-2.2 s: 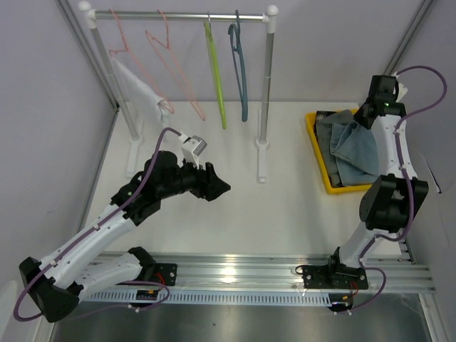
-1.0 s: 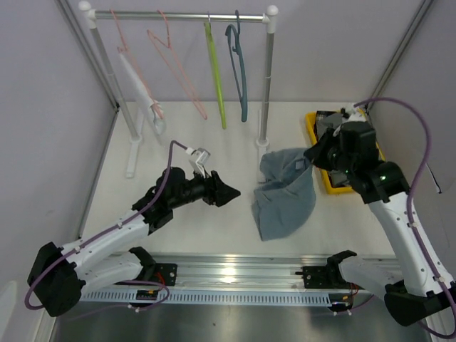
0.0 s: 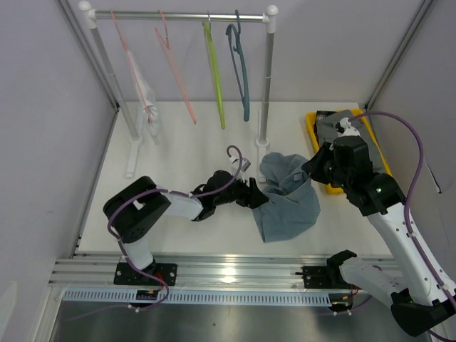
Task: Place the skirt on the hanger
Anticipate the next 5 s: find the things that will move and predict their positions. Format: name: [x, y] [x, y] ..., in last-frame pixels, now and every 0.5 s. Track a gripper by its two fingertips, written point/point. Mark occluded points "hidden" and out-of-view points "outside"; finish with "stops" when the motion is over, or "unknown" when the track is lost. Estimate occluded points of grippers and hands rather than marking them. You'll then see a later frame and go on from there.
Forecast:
blue denim skirt: [287, 198] [287, 198] [287, 198] [282, 187] [266, 164] [249, 146] [250, 176] [254, 192] [250, 187] [242, 153] [247, 143]
robot's left gripper: [258, 194]/[268, 199] [252, 194]/[263, 201] [262, 193]/[268, 198] [257, 192]/[257, 192] [224, 151]/[224, 151] [197, 102]/[197, 102] [206, 181]/[206, 181] [209, 209]/[209, 209] [202, 177]/[202, 177] [192, 118]/[192, 118] [195, 102]/[195, 102]
robot's right gripper: [305, 166]/[306, 166] [307, 165]/[308, 165] [308, 164]/[309, 164] [313, 158]/[313, 159] [314, 131]/[315, 131] [306, 85]/[307, 85] [304, 181]/[304, 182] [301, 205]/[302, 206] [298, 175]/[299, 176] [301, 108]/[302, 108] [303, 116]/[304, 117]

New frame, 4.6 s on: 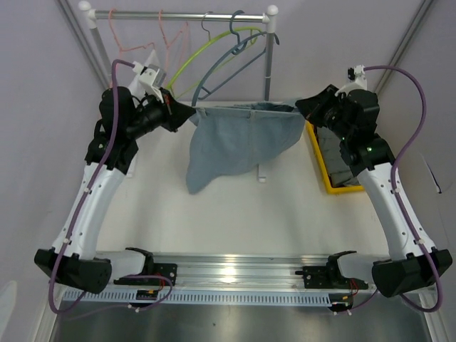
blue denim skirt: [239, 140] [248, 148] [267, 170] [353, 185] [301, 175] [295, 179] [297, 177] [297, 177] [284, 180] [262, 191] [245, 201]
robot's left gripper: [193, 108]/[193, 108] [201, 114]/[201, 114] [182, 142]/[182, 142] [185, 142]/[185, 142] [248, 192]/[258, 202] [250, 178]/[264, 188] [257, 197]/[269, 204] [259, 204]/[259, 204] [229, 182]/[229, 182] [196, 181]/[196, 181] [191, 151]/[191, 151]
robot's right gripper: [301, 102]/[302, 102] [307, 134]/[307, 135] [328, 140]/[329, 140] [336, 126]/[337, 126] [314, 125]/[315, 126] [307, 121]/[308, 122] [309, 120]/[310, 120] [310, 121]/[311, 121] [325, 127]/[326, 127] [343, 158]/[343, 158] [294, 142]/[295, 142]

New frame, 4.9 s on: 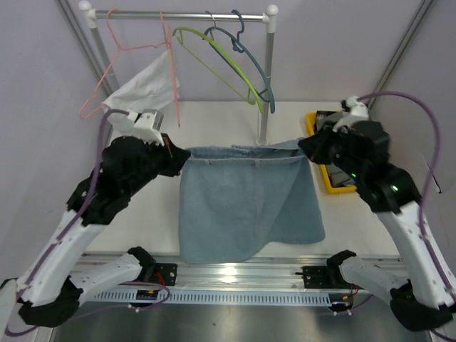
blue denim skirt: [246, 202] [240, 198] [240, 208] stops
robot's left gripper: [191, 153]/[191, 153] [199, 149]/[199, 149] [202, 208]/[206, 208] [194, 174]/[202, 175] [136, 61]/[155, 62] [177, 59]/[192, 60] [176, 60]/[190, 61] [157, 47]/[173, 48] [170, 63]/[182, 63] [168, 63]/[175, 63] [168, 59]/[174, 59]
robot's right gripper: [302, 141]/[303, 141] [282, 149]/[283, 150] [285, 199]/[298, 205] [289, 188]/[302, 195] [287, 178]/[300, 184] [283, 172]/[296, 176] stops

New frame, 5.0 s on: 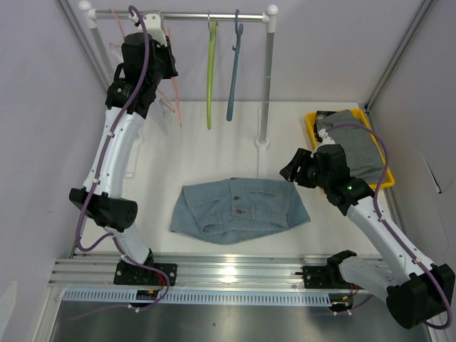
pink wire hanger: [172, 70] [172, 70] [172, 69] [171, 65] [165, 67] [165, 108] [181, 168] [210, 194] [240, 215] [247, 222] [249, 224]
robot's left gripper: [168, 59]/[174, 59] [168, 62]/[174, 62] [172, 66]/[176, 65] [171, 58]/[171, 58] [166, 64]/[166, 64] [163, 99]/[163, 99] [174, 168]/[174, 168] [203, 194]/[203, 194] [235, 215]/[235, 215] [246, 224]/[246, 224] [247, 226]/[247, 226]
robot's right gripper: [281, 172]/[294, 175] [282, 171]/[294, 175] [283, 171]/[295, 174] [283, 171]/[295, 174] [283, 171]/[296, 174] [284, 172]/[296, 175] [285, 173]/[298, 176] [285, 179]/[297, 181] [285, 186]/[296, 187] [282, 208]/[294, 209] [281, 217]/[292, 218]

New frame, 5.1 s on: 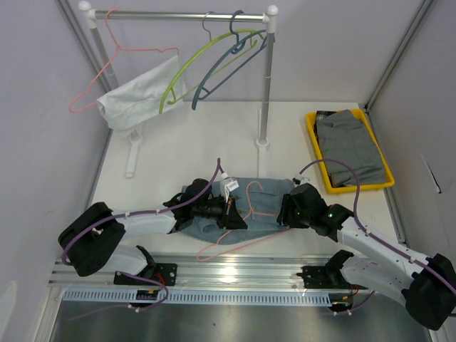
pink wire hanger: [249, 224] [249, 224] [249, 210] [252, 205] [248, 201] [241, 197] [239, 195] stops
robot's left gripper: [247, 226]/[247, 226] [247, 225]/[247, 225] [243, 212]/[243, 212] [247, 209]/[247, 209] [241, 204]/[241, 204] [232, 198]/[232, 198] [227, 191]/[227, 191] [229, 194]/[229, 194] [231, 195]/[231, 195] [228, 197]/[228, 197] [227, 197]/[227, 197]
robot's right gripper: [278, 219]/[289, 220] [281, 220]/[283, 221] [277, 197]/[278, 197] [277, 195]/[278, 195] [280, 191]/[281, 192] [299, 191]/[300, 191] [302, 198]/[304, 198] [271, 207]/[282, 208] [228, 217]/[240, 212] [222, 221]/[234, 215] [231, 218]/[232, 218]

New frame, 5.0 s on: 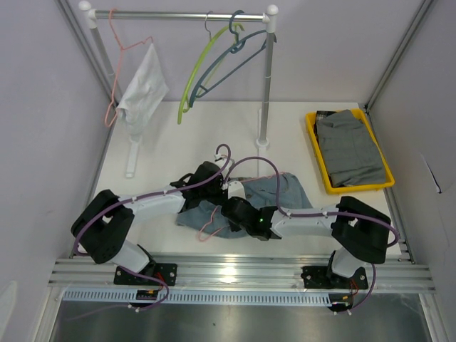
blue denim skirt: [244, 205] [244, 205] [244, 205] [244, 206] [245, 207] [248, 209] [249, 211] [245, 213] [233, 206] [209, 204] [180, 198]
pink wire hanger: [237, 194] [237, 194] [237, 193] [237, 192] [235, 188] [232, 179] [238, 176] [240, 176] [232, 173] [207, 175] [172, 170]
robot's left gripper: [227, 197]/[227, 197] [228, 195]/[228, 195] [228, 195]/[228, 195] [228, 194]/[228, 194] [230, 186]/[230, 186] [222, 179]/[222, 179] [231, 177]/[231, 177] [234, 175]/[234, 175] [229, 173]/[229, 173] [204, 176]/[204, 176] [165, 168]/[165, 168]
robot's right gripper: [231, 218]/[232, 218] [238, 212]/[241, 211] [236, 220]/[239, 219] [249, 208]/[249, 208] [256, 212]/[256, 212] [263, 221]/[263, 221] [259, 242]/[260, 241] [250, 246]/[251, 246] [243, 247]/[261, 238] [255, 189]/[278, 186] [256, 180]/[278, 178]

